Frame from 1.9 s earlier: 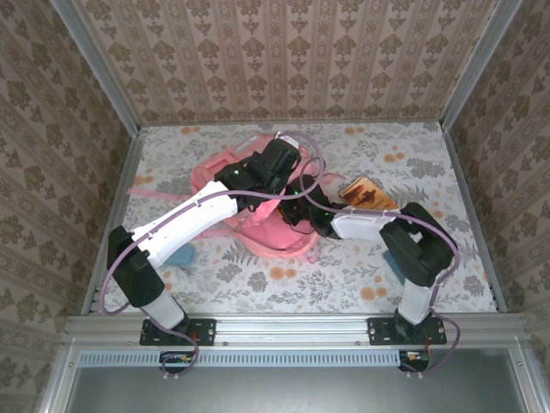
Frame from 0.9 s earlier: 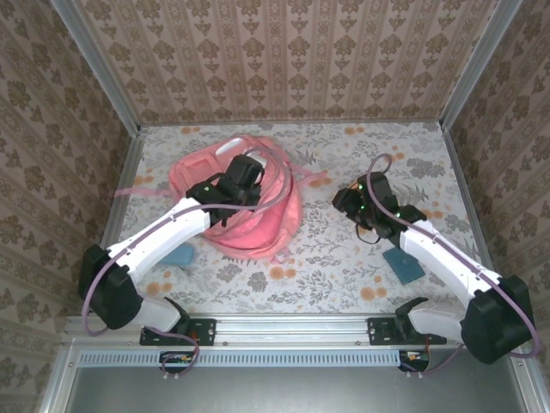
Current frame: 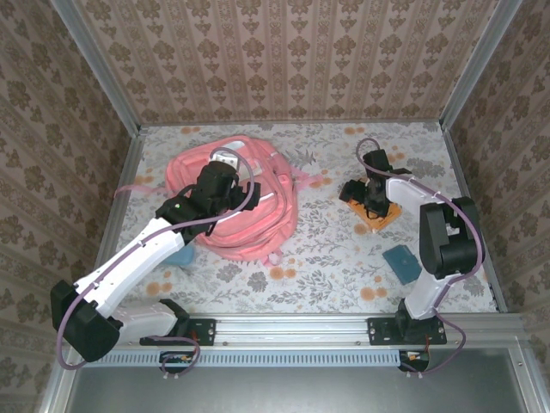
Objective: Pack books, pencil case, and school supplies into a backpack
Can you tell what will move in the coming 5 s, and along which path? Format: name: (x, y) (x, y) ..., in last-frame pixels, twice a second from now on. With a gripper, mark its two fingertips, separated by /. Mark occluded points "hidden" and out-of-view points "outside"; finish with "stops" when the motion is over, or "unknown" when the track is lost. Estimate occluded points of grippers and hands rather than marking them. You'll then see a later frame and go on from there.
orange paperback book: (372, 205) (351, 222) (343, 227) (343, 227) (336, 229) (328, 231) (327, 231) (327, 230) (331, 222) (320, 197) (308, 194)
robot's left gripper: (216, 181)/(251, 184) (220, 183)/(254, 185) (228, 185)/(261, 186) (277, 203)/(300, 202) (308, 226)/(320, 224) (312, 232)/(321, 230) (313, 232)/(319, 231) (314, 233)/(319, 232) (306, 215)/(325, 211) (284, 197)/(307, 188) (298, 192)/(312, 180)
robot's right gripper: (347, 196)/(372, 207) (329, 208)/(350, 220) (334, 205)/(357, 213) (347, 221)/(360, 224) (337, 228)/(348, 230) (336, 229)/(346, 231) (336, 226)/(343, 227) (336, 226)/(339, 227) (344, 215)/(344, 215) (333, 194)/(333, 194) (322, 188)/(323, 188)

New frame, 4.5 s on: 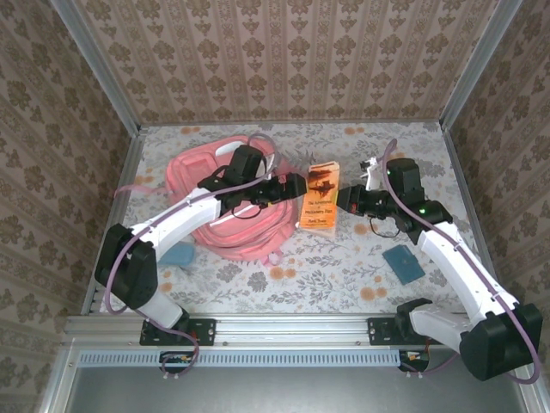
orange paperback book: (320, 197) (308, 194) (309, 186) (302, 174) (295, 163) (291, 159) (293, 165) (305, 174) (323, 183) (341, 192) (341, 193)
robot's left gripper: (284, 197)/(307, 188) (298, 192)/(312, 181) (304, 184)/(309, 179) (295, 172)/(297, 169) (284, 158)/(286, 155) (287, 156)/(288, 153) (285, 159)/(286, 155) (264, 187)/(279, 166) (239, 191)/(269, 191) (246, 209)/(265, 221) (245, 210)/(260, 225)
robot's right gripper: (333, 194)/(334, 194) (323, 188)/(323, 188) (327, 184)/(327, 184) (332, 177)/(340, 193) (312, 171)/(312, 192) (306, 164)/(303, 184) (306, 171)/(304, 178) (318, 184)/(319, 188) (346, 192)/(349, 195) (348, 197)/(351, 200) (348, 198)/(351, 201)

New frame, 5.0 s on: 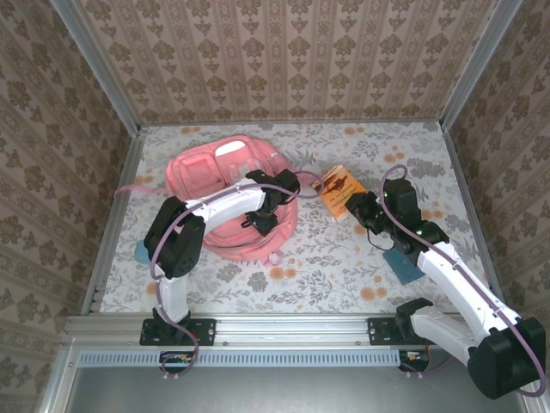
pink backpack: (233, 196) (233, 196) (237, 194) (252, 193) (263, 193) (269, 195) (274, 196) (281, 197) (308, 200) (303, 192) (295, 187)
orange paperback book: (341, 193) (341, 194) (350, 198) (331, 204) (321, 208) hidden hidden hidden hidden hidden hidden
robot's left gripper: (245, 210)/(260, 225) (252, 215)/(255, 219) (251, 185)/(252, 186) (267, 166)/(268, 167) (283, 167)/(283, 167) (288, 168)/(288, 168) (285, 165)/(285, 165) (284, 165)/(284, 165) (312, 165)/(312, 165) (319, 183)/(319, 183) (319, 186)/(319, 186)
robot's right gripper: (348, 198)/(351, 201) (348, 199)/(351, 202) (356, 203)/(360, 206) (348, 205)/(351, 208) (316, 210)/(318, 213) (298, 202)/(300, 206) (276, 190)/(283, 200) (296, 198)/(301, 209) (340, 202)/(346, 214) (347, 204)/(355, 217) (336, 204)/(340, 211)

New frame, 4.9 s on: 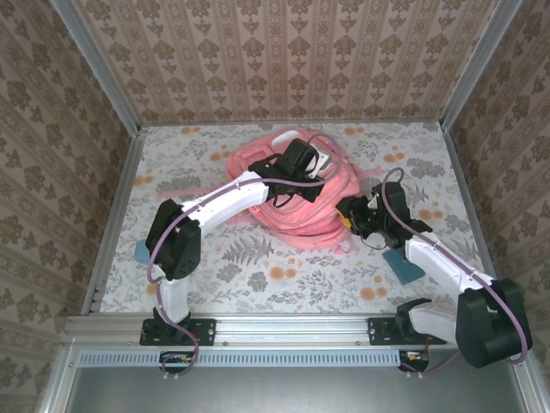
pink backpack: (296, 187) (295, 187) (294, 187) (294, 187) (294, 187) (292, 185) (292, 185) (291, 184) (282, 183) stops
robot's left gripper: (319, 185)/(319, 185) (318, 187)/(318, 187) (273, 180)/(296, 183) (246, 225)/(265, 226) (253, 229)/(270, 235) (258, 230)/(270, 236) (263, 227)/(267, 230) (262, 228)/(263, 228) (267, 235)/(267, 235) (256, 232)/(269, 239) (264, 230)/(271, 235)
robot's right gripper: (336, 204)/(341, 213) (342, 216)/(343, 219) (339, 205)/(350, 215) (310, 209)/(321, 219) (301, 204)/(310, 214) (299, 201)/(304, 208) (299, 201)/(304, 206) (301, 201)/(304, 205) stops

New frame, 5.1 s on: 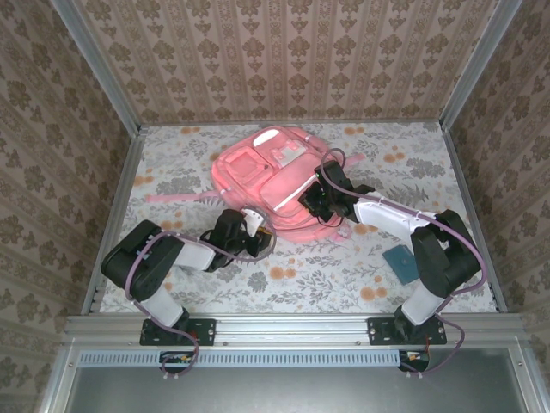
robot's left gripper: (267, 230)/(271, 233) (271, 232)/(271, 232) (280, 233)/(281, 234) (256, 217)/(275, 222) (244, 227)/(258, 218) (259, 224)/(265, 216) (270, 218)/(271, 216) (272, 219)/(273, 217) (272, 219)/(273, 218) (270, 219)/(270, 219) (266, 214)/(266, 214)
robot's right gripper: (301, 198)/(304, 201) (301, 195)/(303, 196) (298, 195)/(299, 196) (314, 185)/(325, 193) (309, 199)/(331, 203) (296, 225)/(315, 226) (290, 235)/(306, 235) (287, 235)/(298, 234) (286, 227)/(292, 227) (301, 229)/(302, 228) (325, 218)/(326, 218)

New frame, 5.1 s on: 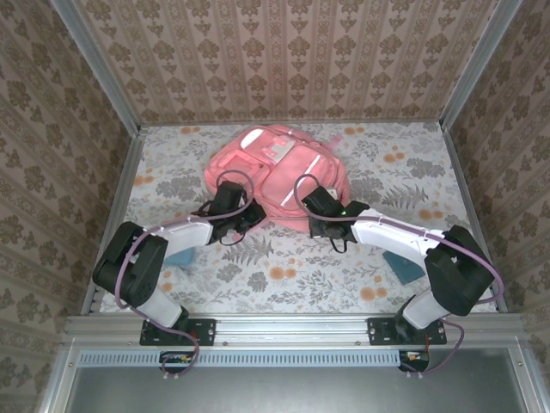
pink backpack: (278, 177) (303, 184) (307, 185) (306, 185) (306, 186) (302, 185) (293, 184) stops
robot's left gripper: (263, 212)/(263, 212) (250, 200)/(261, 195) (245, 225)/(256, 214) (262, 226)/(268, 219) (263, 222)/(263, 222) (243, 216)/(249, 210) (227, 226)/(237, 212) (248, 226)/(253, 217) (245, 220)/(253, 207) (256, 226)/(261, 216) (264, 224)/(264, 224)
robot's right gripper: (320, 221)/(321, 221) (282, 238)/(283, 238) (274, 238)/(274, 238) (273, 239)/(274, 239) (296, 237)/(297, 237) (316, 232)/(316, 232) (271, 230)/(272, 230) (270, 236)/(270, 235) (271, 238)/(271, 237) (270, 239)/(271, 239) (282, 239)/(283, 239)

